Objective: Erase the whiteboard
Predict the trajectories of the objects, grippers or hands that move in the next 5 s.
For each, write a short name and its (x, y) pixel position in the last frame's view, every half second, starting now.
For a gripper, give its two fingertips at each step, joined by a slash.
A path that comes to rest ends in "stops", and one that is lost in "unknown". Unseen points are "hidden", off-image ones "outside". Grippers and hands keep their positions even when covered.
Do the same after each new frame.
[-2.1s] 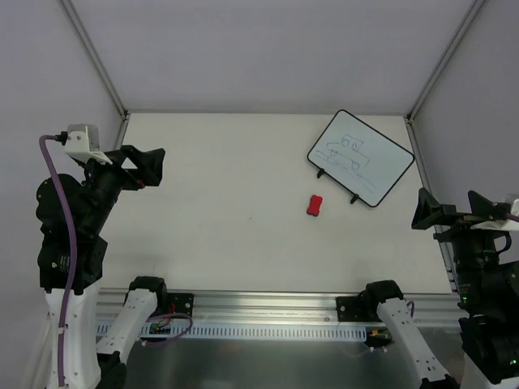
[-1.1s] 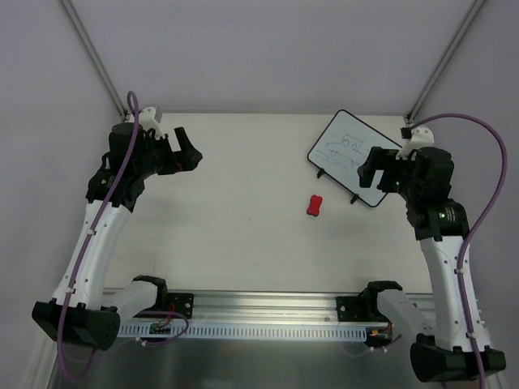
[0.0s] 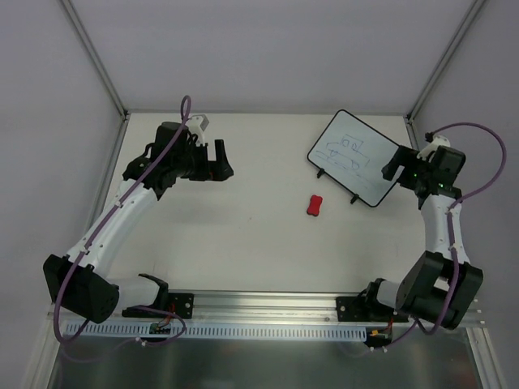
red bone-shaped eraser: (315, 205) (315, 205) (315, 205) (315, 205) (302, 203) (262, 198) (242, 211) stops
robot's left gripper: (206, 170)/(232, 171) (204, 170)/(231, 171) (198, 176)/(225, 176) (198, 176)/(225, 176) (198, 176)/(225, 176) (191, 180)/(219, 179) (179, 189)/(208, 183) (193, 197)/(221, 189) (208, 197)/(235, 190) stops
robot's right gripper: (384, 168)/(407, 177) (325, 189)/(349, 189) (310, 204)/(329, 207) (307, 200)/(321, 203) (309, 202)/(318, 204) (266, 193)/(272, 192) (234, 214)/(246, 208) (269, 191)/(294, 183) (377, 174)/(399, 184) (398, 158)/(415, 166) (397, 153)/(409, 158)

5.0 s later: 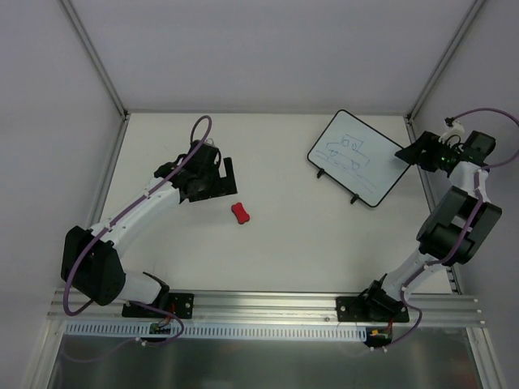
black-framed whiteboard: (360, 158) (359, 158) (354, 159) (348, 165) (344, 169) (341, 173) (341, 173) (336, 172) (326, 170) (324, 172) (328, 175)
red bone-shaped eraser: (240, 213) (240, 213) (240, 213) (240, 213) (240, 213) (240, 213) (240, 213) (243, 205) (249, 187) (277, 172) (288, 165)
robot's left gripper: (207, 196)/(235, 191) (208, 196)/(235, 191) (207, 195)/(235, 192) (208, 196)/(236, 193) (213, 206)/(240, 202) (222, 208)/(245, 202) (232, 215)/(248, 209) (236, 212)/(243, 210) (244, 186)/(252, 185) (274, 168)/(281, 171) (287, 160)/(293, 164)
robot's right gripper: (397, 153)/(410, 158) (395, 159)/(397, 160) (388, 167)/(388, 167) (380, 178)/(380, 178) (374, 186)/(374, 186) (369, 191)/(369, 191) (368, 192)/(368, 192) (368, 192)/(368, 192) (356, 185)/(356, 185) (353, 190)/(353, 190) (343, 214)/(349, 217)

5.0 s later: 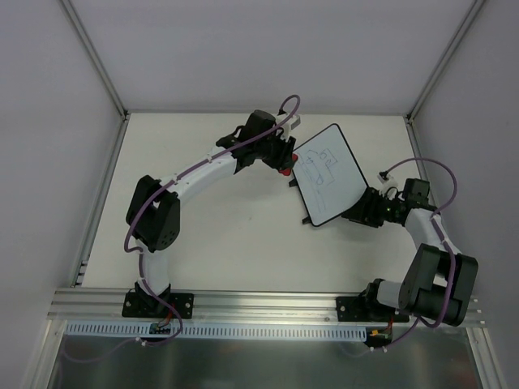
black-framed whiteboard: (328, 175) (328, 175) (328, 175) (328, 175) (327, 177) (322, 180) (317, 183) stops
red bone-shaped eraser: (288, 165) (287, 166) (281, 172) (279, 175) (278, 175) (282, 170) (292, 164) (303, 164) (323, 171) (307, 162) (309, 169)
robot's left gripper: (287, 160)/(293, 164) (286, 161)/(292, 165) (280, 166)/(285, 171) (276, 169)/(282, 174) (276, 170)/(281, 174) (277, 167)/(283, 172) (293, 156)/(298, 161) (299, 159)/(304, 164) (326, 169)/(330, 175) (297, 150)/(302, 154) (311, 165)/(316, 170)
robot's right gripper: (343, 214)/(350, 217) (361, 201)/(377, 204) (366, 171)/(380, 172) (354, 168)/(363, 169) (351, 172)/(351, 172) (348, 175)/(348, 175) (340, 177)/(340, 177) (340, 179)/(340, 179) stops

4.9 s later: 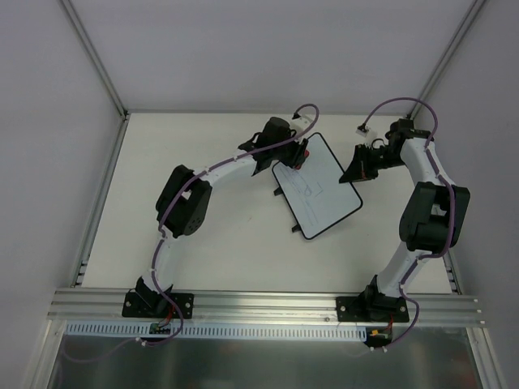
red bone-shaped eraser: (301, 160) (330, 195) (298, 173) (285, 167) (320, 200) (310, 197) (285, 175) (279, 168) (297, 181) (314, 204) (300, 201)
robot's left gripper: (300, 157)/(305, 161) (329, 193)/(334, 199) (297, 169)/(303, 173) (282, 165)/(288, 167) (318, 196)/(324, 200) (309, 195)/(315, 197) (282, 173)/(288, 172) (277, 168)/(283, 166) (294, 182)/(300, 179) (312, 206)/(318, 204) (283, 196)/(289, 194)

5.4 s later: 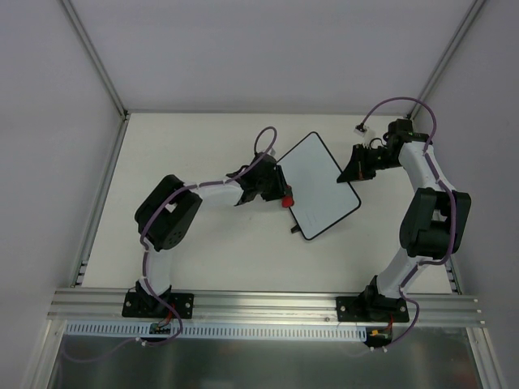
red bone-shaped eraser: (287, 197) (311, 214) (313, 221) (306, 218) (294, 203) (279, 180) (269, 174) (245, 182) (225, 203) (216, 216) (216, 216)
robot's left gripper: (285, 197)/(292, 195) (310, 212)/(317, 212) (319, 232)/(326, 232) (297, 209)/(304, 208) (293, 204)/(300, 202) (273, 175)/(279, 172) (267, 174)/(273, 172) (244, 172)/(251, 171) (213, 207)/(221, 207) (205, 214)/(224, 213) (177, 165)/(209, 162)
robot's right gripper: (338, 181)/(338, 181) (338, 180)/(338, 180) (335, 178)/(335, 178) (334, 178)/(334, 178) (334, 178)/(334, 178) (335, 179)/(335, 179) (333, 185)/(337, 185) (345, 178)/(361, 177) (387, 157)/(421, 159) (390, 162)/(426, 165) (410, 158)/(453, 161)

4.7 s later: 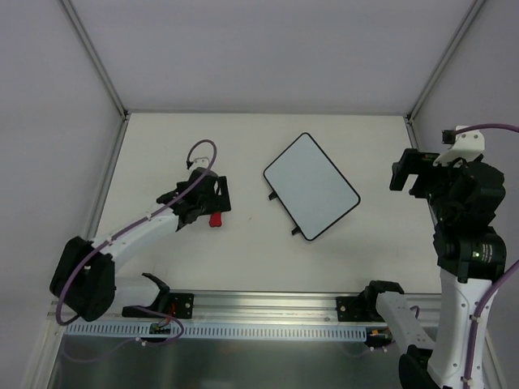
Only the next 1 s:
robot's left gripper: (198, 205)/(226, 202) (145, 147)/(181, 145) (109, 140)/(152, 138)
robot's right gripper: (396, 163)/(435, 165) (415, 158)/(461, 160) (422, 155)/(470, 156)

